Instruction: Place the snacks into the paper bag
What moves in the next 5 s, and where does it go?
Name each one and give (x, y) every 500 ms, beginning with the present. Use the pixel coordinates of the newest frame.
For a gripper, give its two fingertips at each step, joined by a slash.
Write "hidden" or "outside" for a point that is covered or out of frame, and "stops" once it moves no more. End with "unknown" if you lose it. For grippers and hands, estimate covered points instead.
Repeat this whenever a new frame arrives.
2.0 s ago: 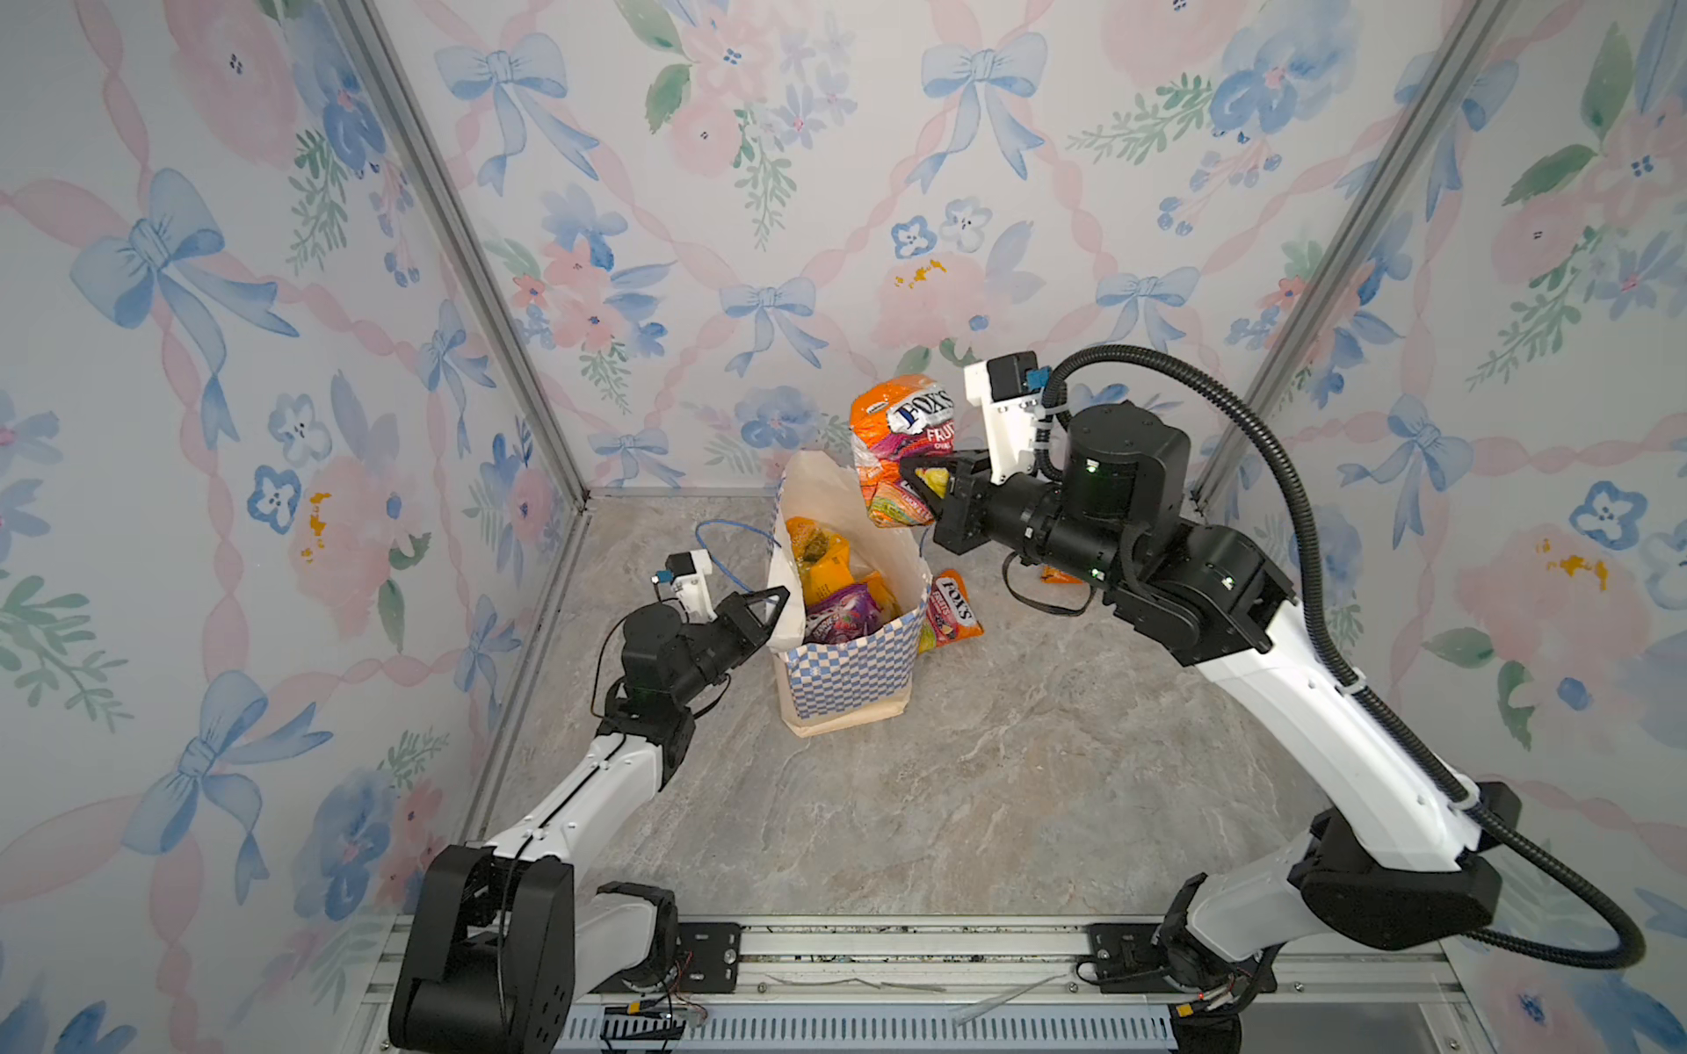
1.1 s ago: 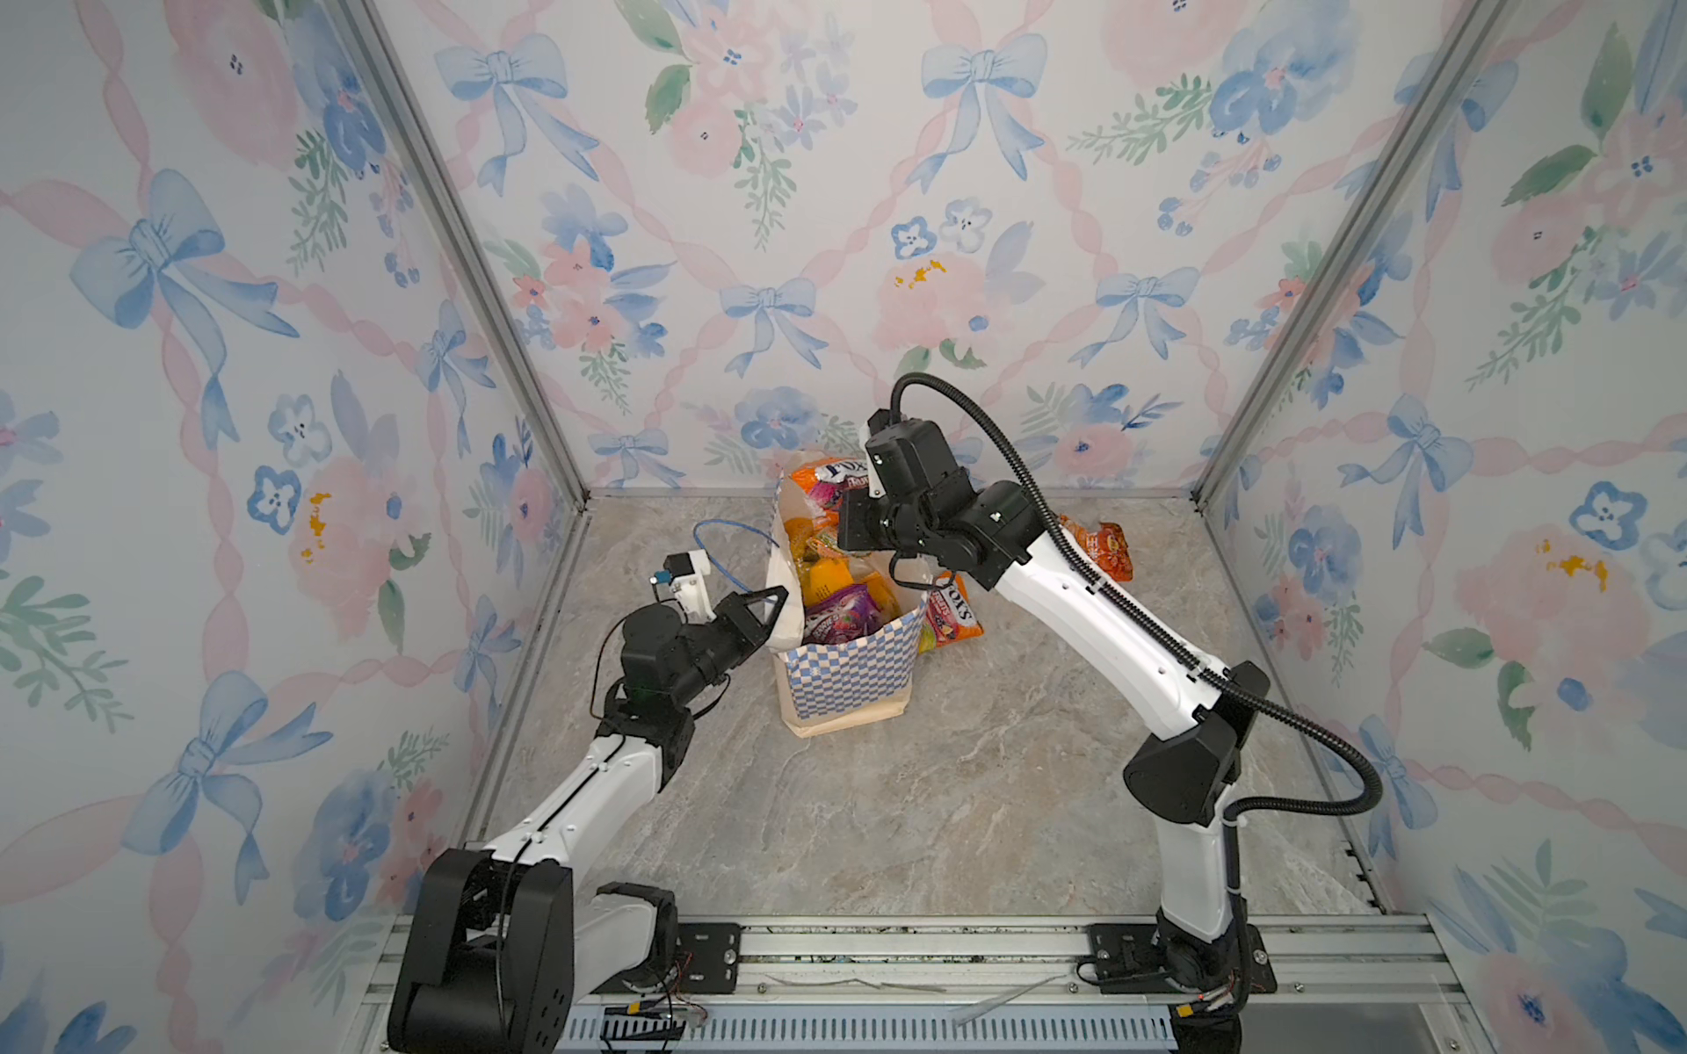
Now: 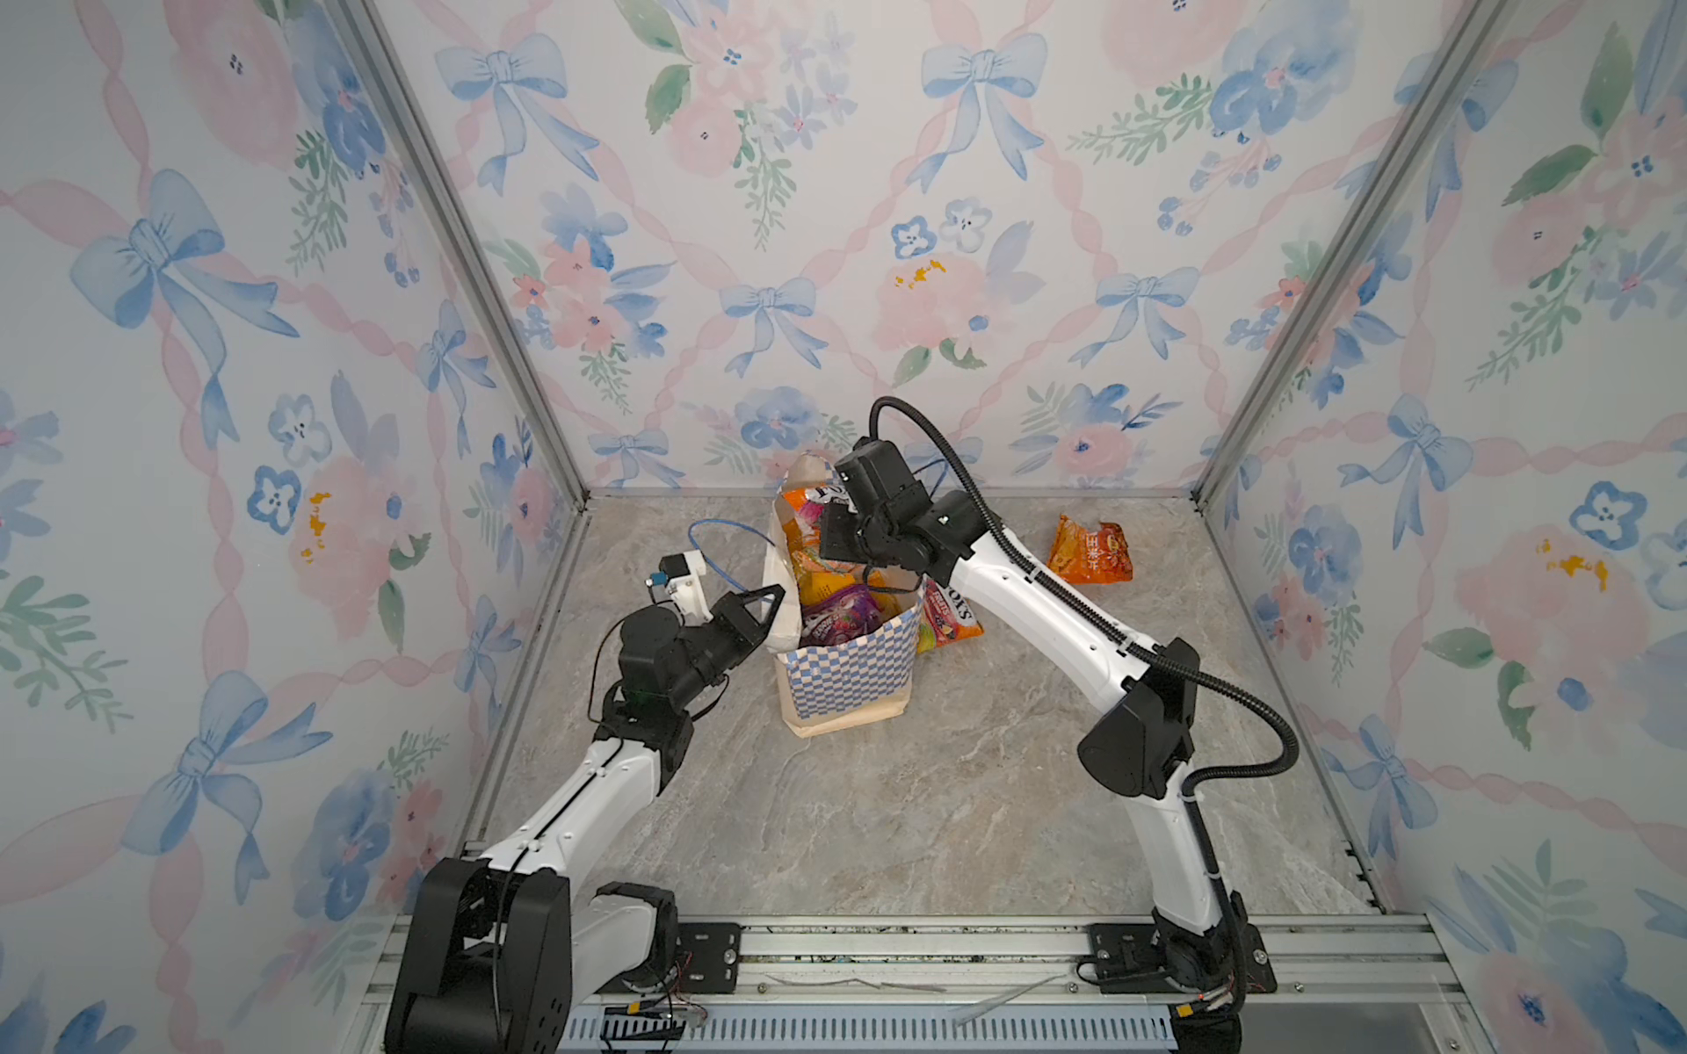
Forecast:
Fox's candy packet: (820, 530) (822, 540) (820, 545) (821, 549) (824, 550) (825, 551) (817, 553) stops
robot's right gripper: (830, 531)/(835, 532) (813, 530)/(841, 533) (797, 535)/(839, 535) (790, 526)/(842, 513) (840, 546)/(904, 520) (839, 541)/(895, 523) (794, 539)/(848, 530) (798, 545)/(859, 537) (807, 527)/(868, 521) (811, 524)/(868, 517) (907, 518)/(968, 501)

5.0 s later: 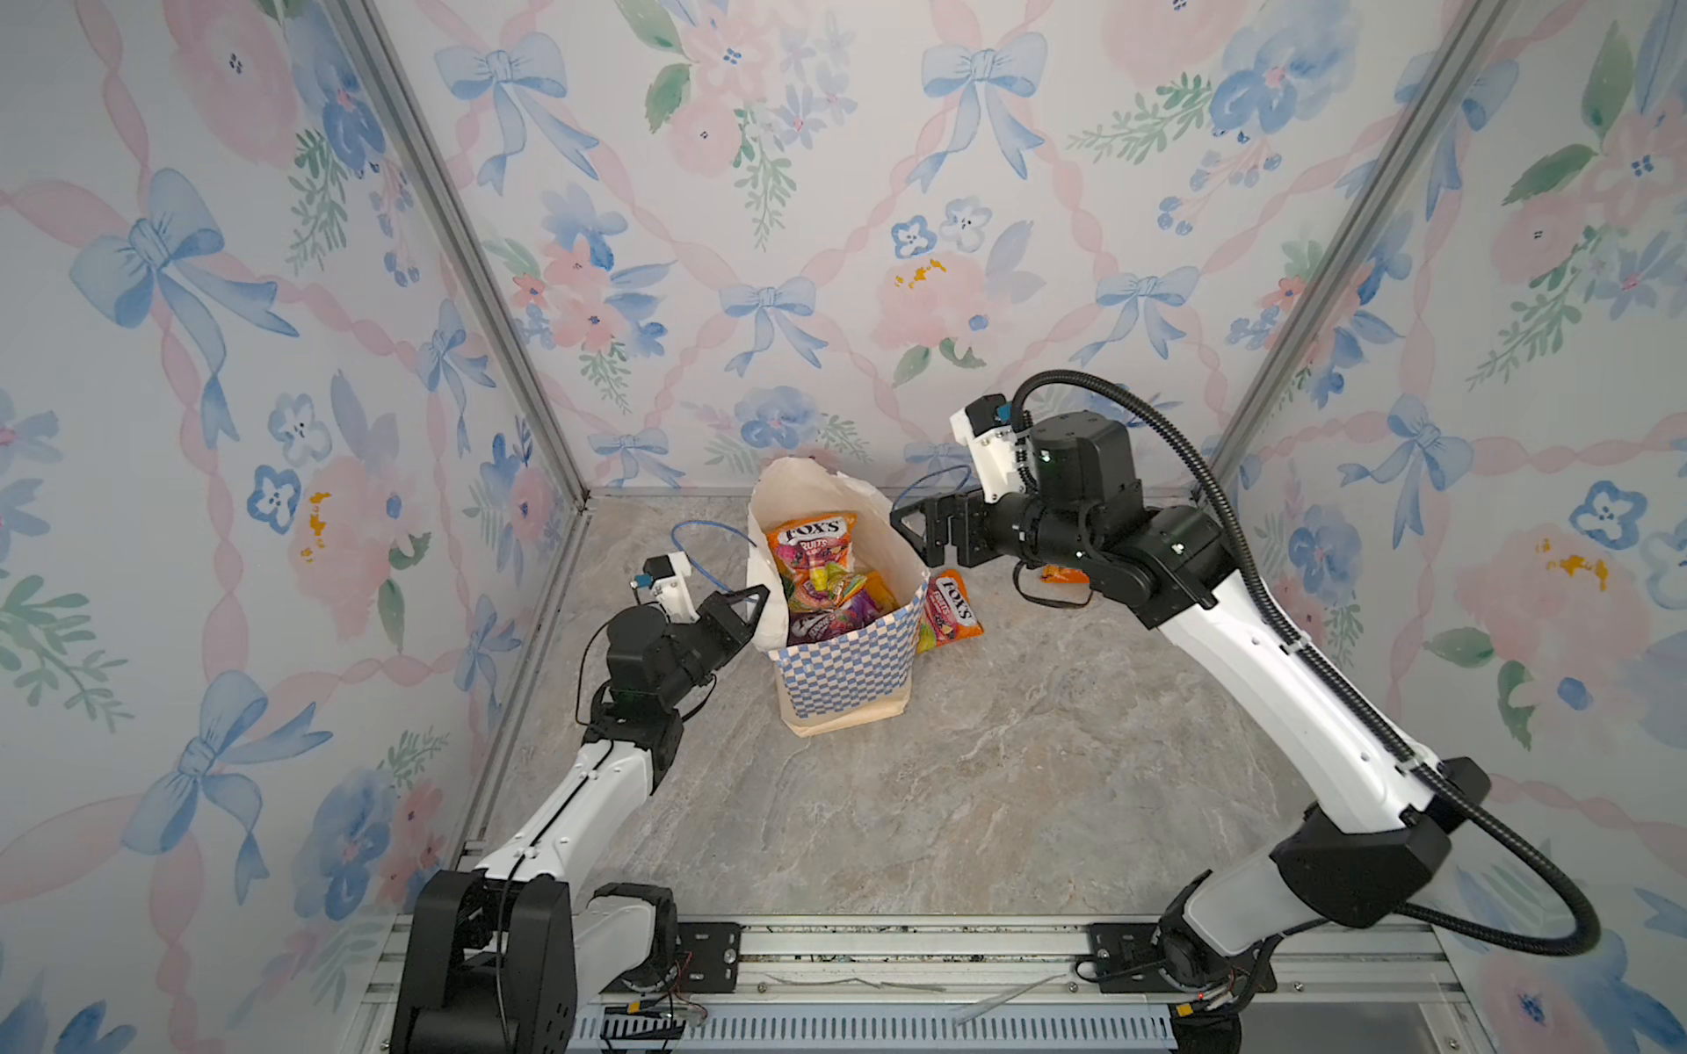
Fox's candy packet: (944, 611) (944, 611) (944, 611) (944, 614) (947, 617) (951, 621) (956, 622) (954, 624) (955, 625) (958, 628) (974, 629)
robot's right gripper: (895, 516)/(955, 499) (1002, 549)/(1066, 554) (960, 590)/(1015, 601) (909, 579)/(964, 583) (920, 612)/(977, 609) (973, 639)/(1033, 639) (982, 605)/(1040, 627) (932, 600)/(981, 633) (934, 607)/(983, 640) (944, 624)/(995, 652) (975, 635)/(978, 636)

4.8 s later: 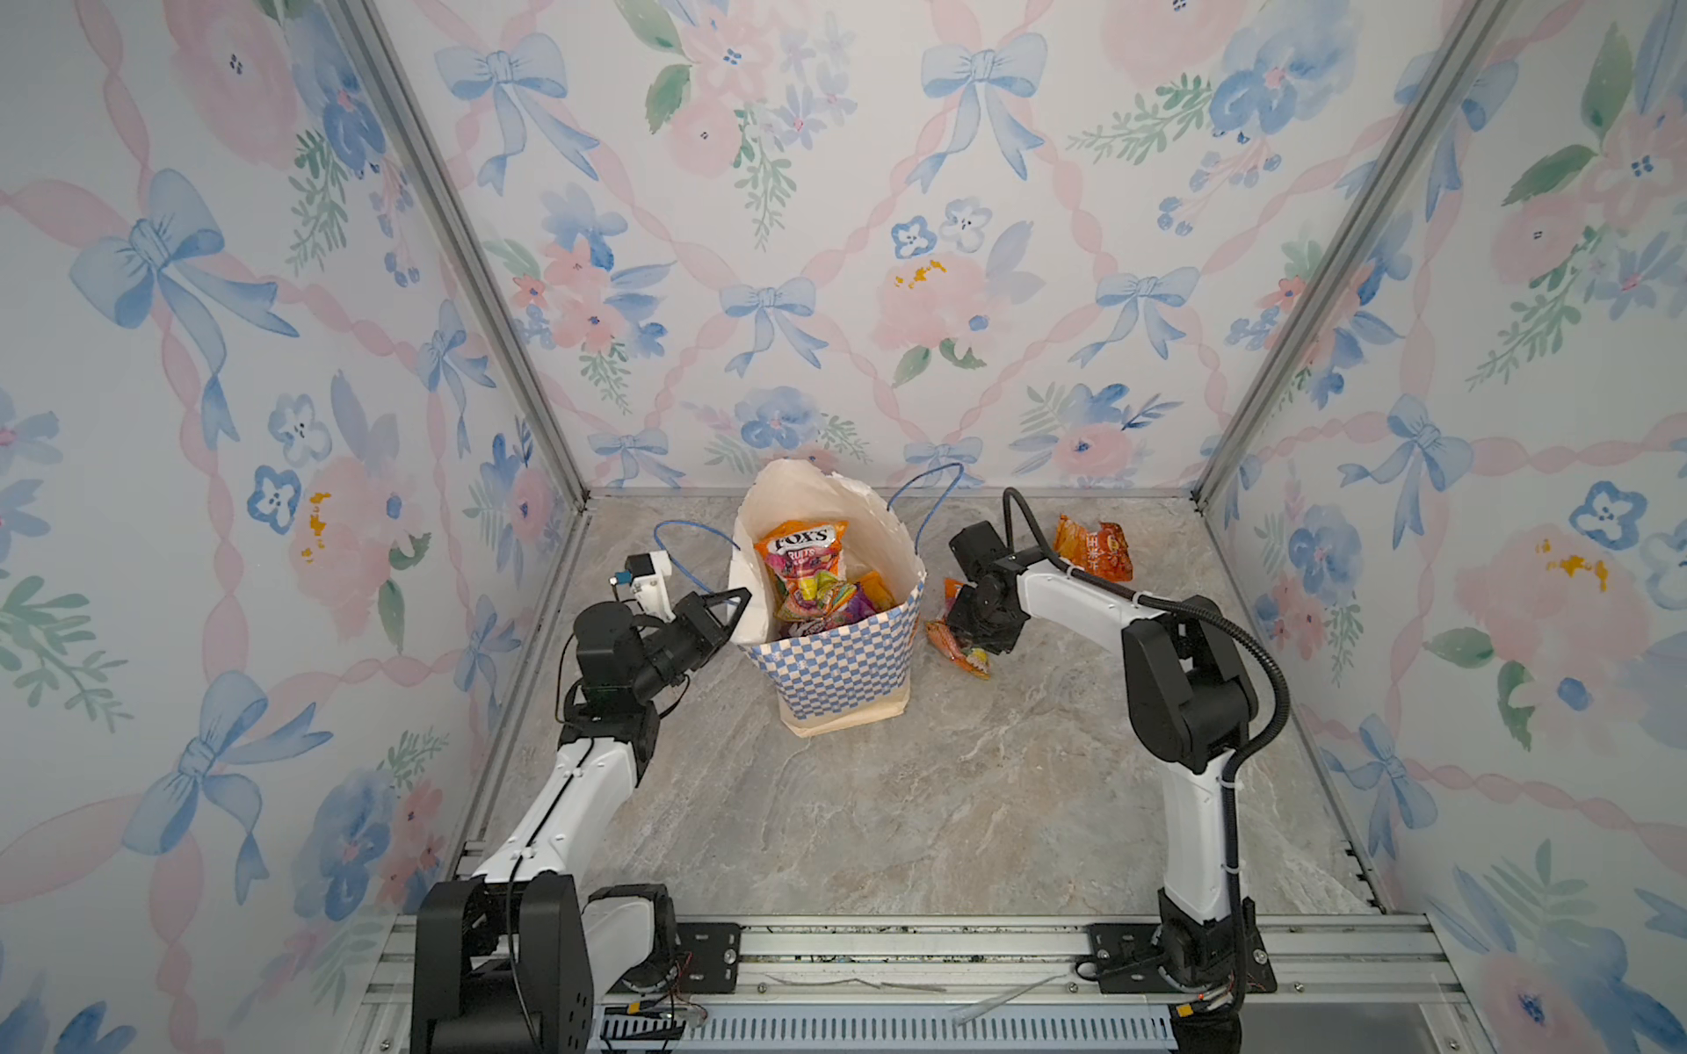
Fox's candy packet: (965, 630) (994, 627) (1023, 466) (900, 449) (856, 495) (832, 556) (821, 599) (828, 613) stops
robot's right gripper: (964, 633)/(984, 643) (996, 634)/(999, 636) (1022, 472)/(1026, 474) (911, 449)/(916, 448) (841, 503)/(846, 502) (830, 584)/(835, 582) (847, 610)/(852, 609) (850, 623)/(864, 618) (835, 611)/(876, 597) (875, 575)/(946, 548) (1083, 505)/(1153, 520)

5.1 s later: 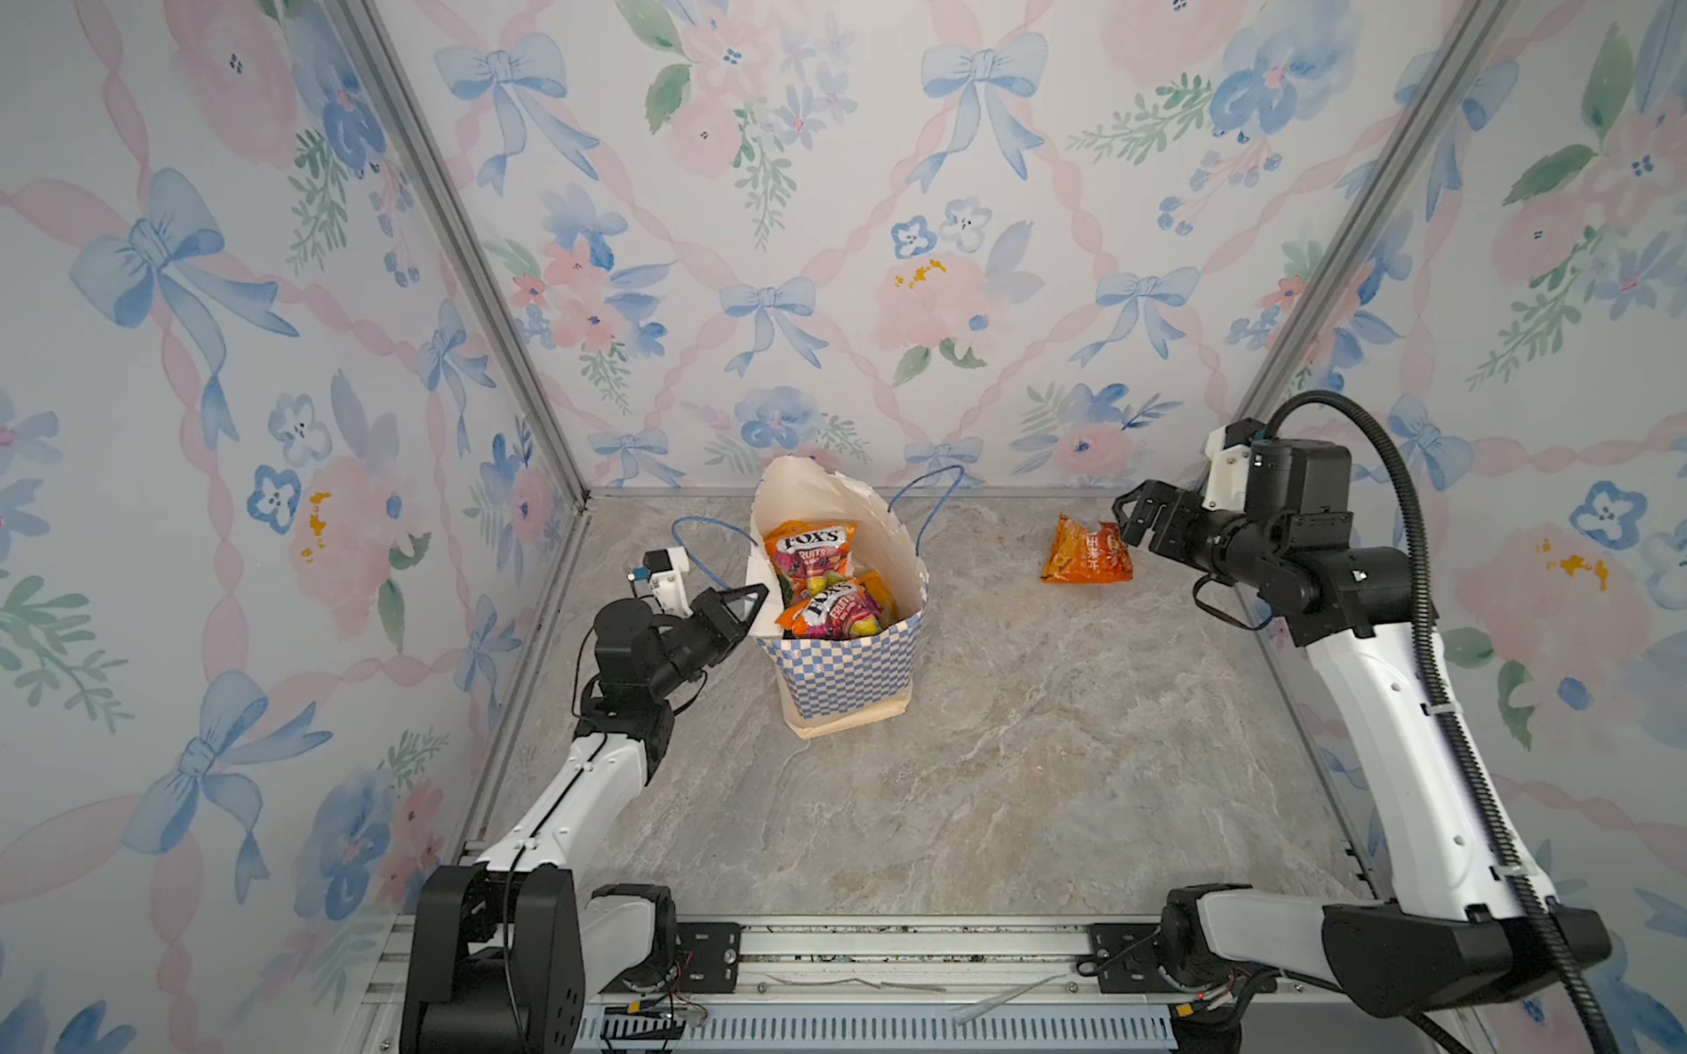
orange chip packet: (1086, 551) (1086, 551) (1086, 551) (1086, 551) (1085, 551) (1081, 551) (1077, 549) (1074, 543) (1083, 516) (1089, 443) (1072, 374)
robot's right gripper: (1117, 504)/(1183, 528) (1161, 517)/(1219, 550) (1120, 538)/(1169, 564) (1099, 545)/(1141, 570) (1076, 539)/(1115, 563) (1061, 543)/(1101, 565) (1071, 552)/(1090, 561) (1076, 554)/(1083, 558) (1083, 538)/(1084, 539) (1097, 458)/(1099, 459) (1078, 387)/(1080, 386)

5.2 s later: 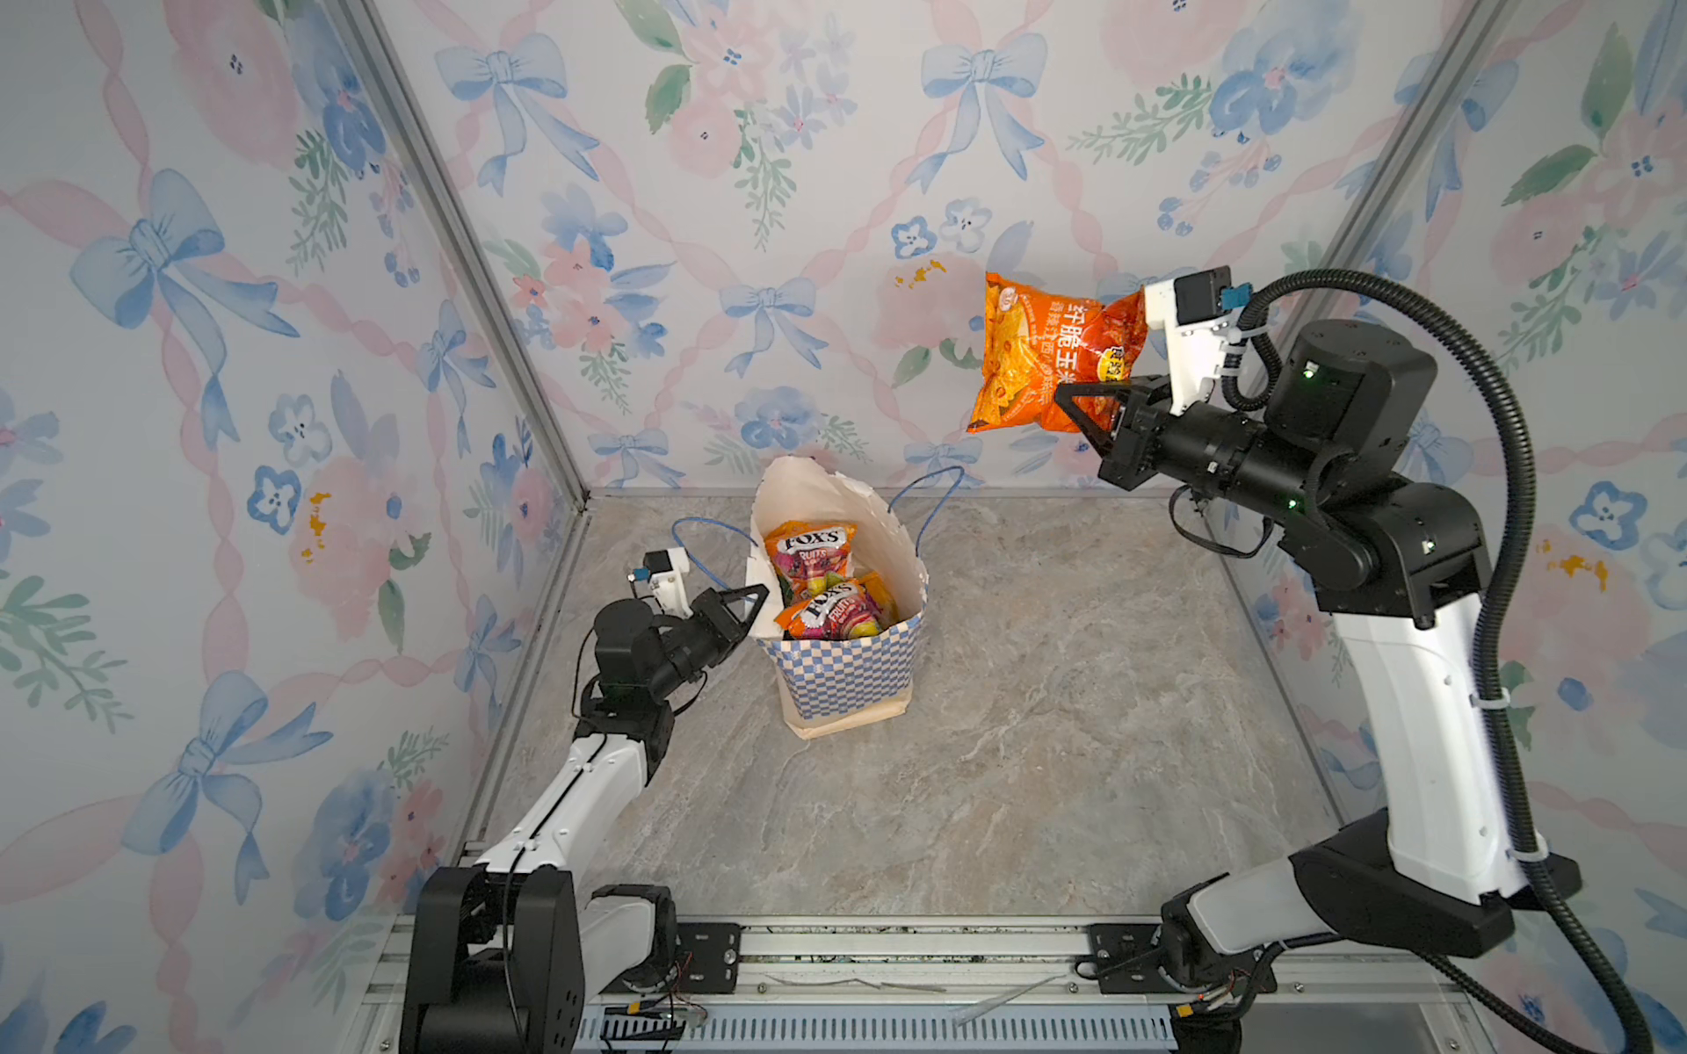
orange chip packet: (1060, 356) (904, 444) (851, 510) (821, 560) (814, 574) (814, 575) (814, 572) (818, 569) (827, 564) stops
robot's right gripper: (1057, 392)/(1059, 391) (910, 457)/(912, 457) (871, 523)/(873, 522) (838, 571)/(840, 570) (829, 583)/(836, 579) (831, 594)/(868, 573) (836, 550)/(878, 521) (764, 537)/(798, 512) (796, 558)/(830, 548) (810, 561)/(847, 550) (825, 539)/(862, 523)

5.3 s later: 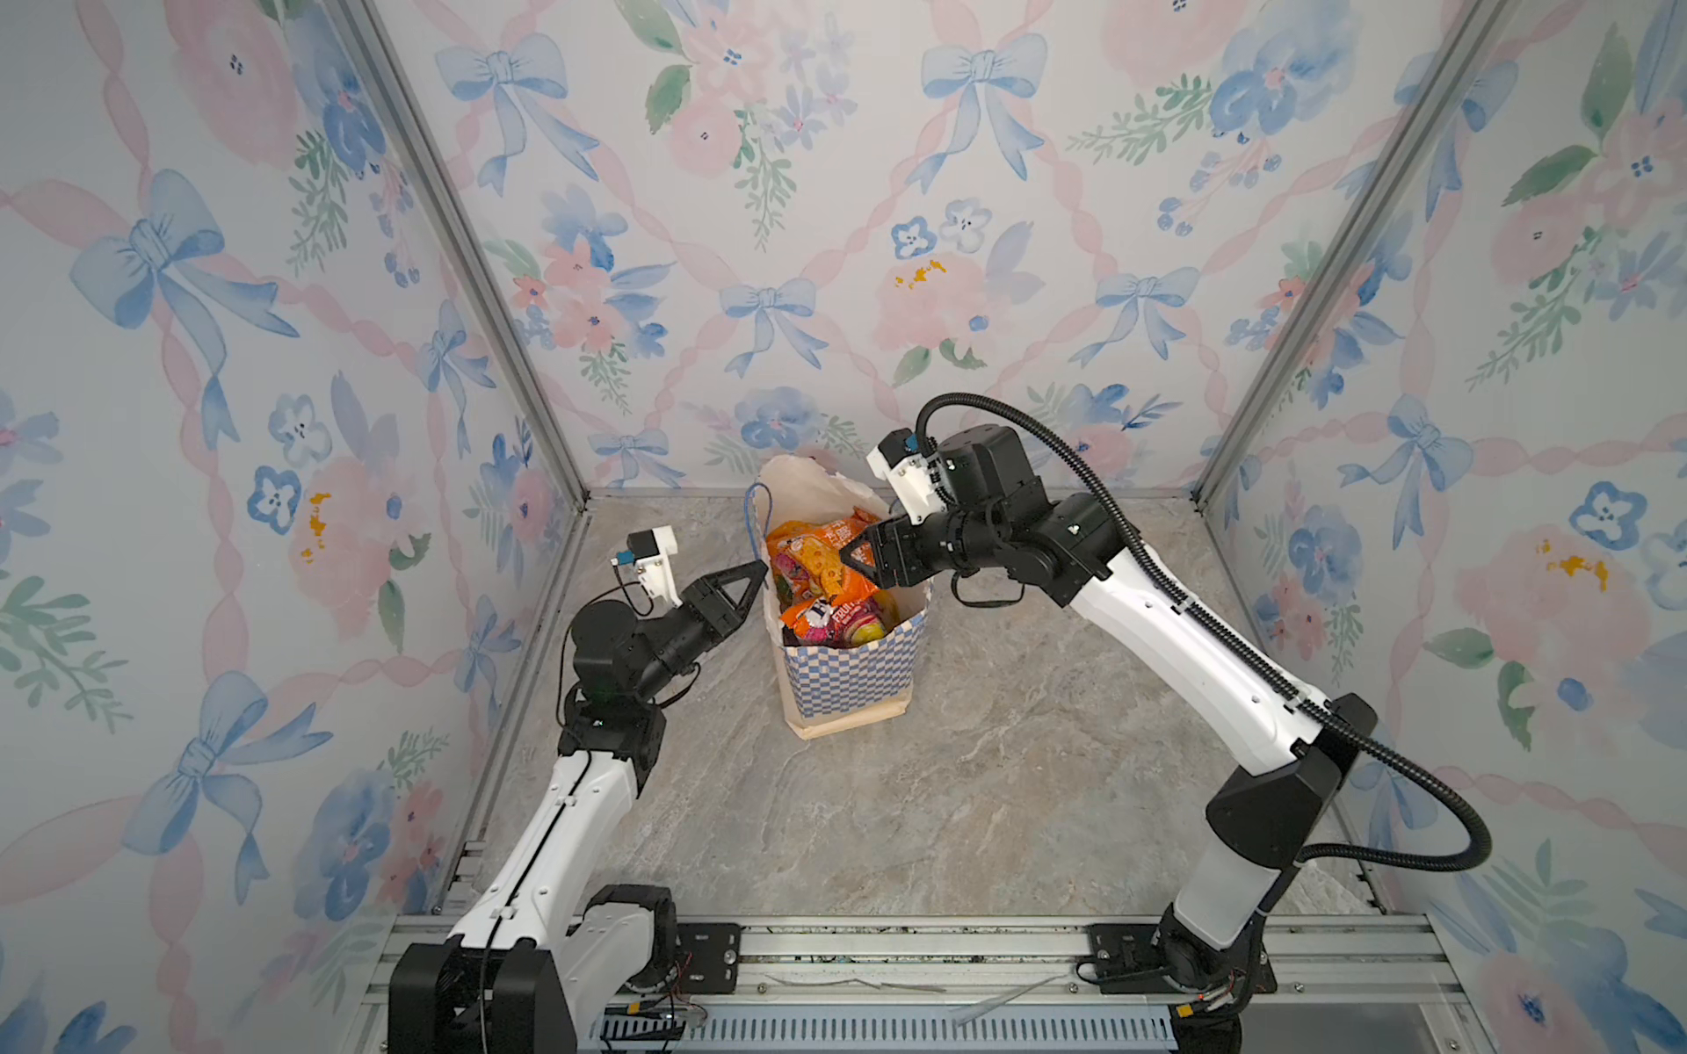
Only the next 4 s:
robot's left gripper: (759, 572)/(765, 567) (704, 547)/(721, 542) (652, 575)/(707, 562) (621, 616)/(680, 594) (616, 631)/(679, 612) (623, 648)/(686, 634) (627, 655)/(690, 644) (663, 632)/(726, 633) (661, 634)/(724, 636)
robot's right gripper: (844, 553)/(881, 537) (1013, 542)/(1063, 520) (1133, 582)/(1198, 581) (1112, 637)/(1170, 640) (1087, 637)/(1144, 639) stops

